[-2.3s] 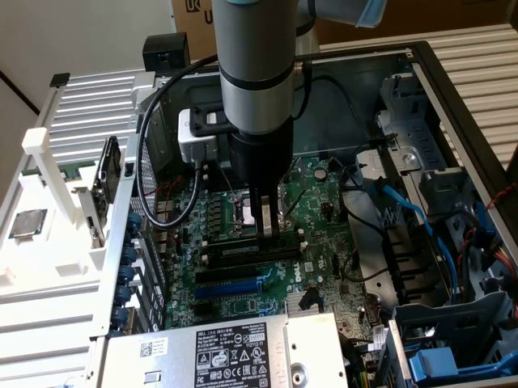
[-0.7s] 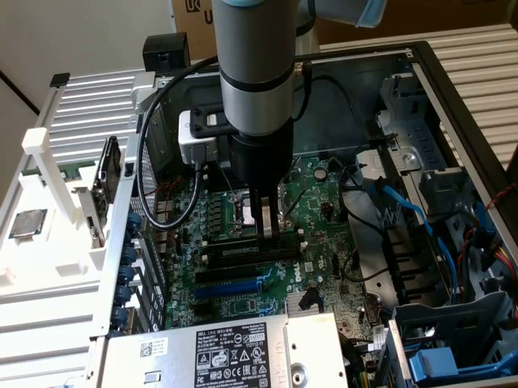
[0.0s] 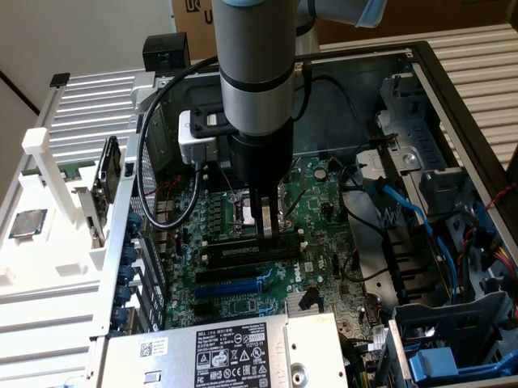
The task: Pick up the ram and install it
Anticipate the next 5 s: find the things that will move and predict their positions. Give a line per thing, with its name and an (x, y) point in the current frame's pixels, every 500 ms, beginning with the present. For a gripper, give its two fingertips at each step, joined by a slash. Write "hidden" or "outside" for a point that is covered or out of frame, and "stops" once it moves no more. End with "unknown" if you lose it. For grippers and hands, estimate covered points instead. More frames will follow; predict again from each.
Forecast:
black robot gripper: (268, 247)/(267, 242) (268, 250)/(267, 239) (269, 252)/(267, 238) (269, 252)/(267, 238) (268, 250)/(267, 235) (267, 246)/(266, 231) (266, 242)/(265, 227) stops

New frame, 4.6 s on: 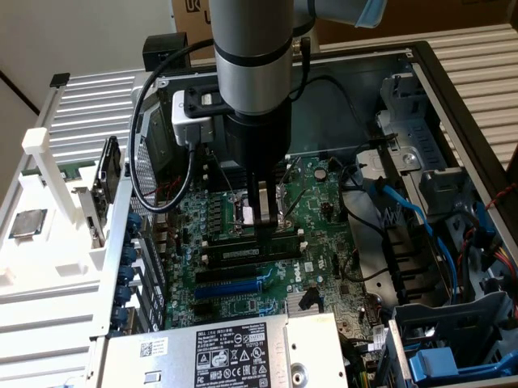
black robot gripper: (265, 239)/(264, 225) (265, 238)/(263, 226) (264, 237)/(263, 227) (263, 235)/(262, 228) (262, 234)/(262, 229) (262, 234)/(261, 230) (261, 235)/(260, 231) (260, 236)/(259, 232) stops

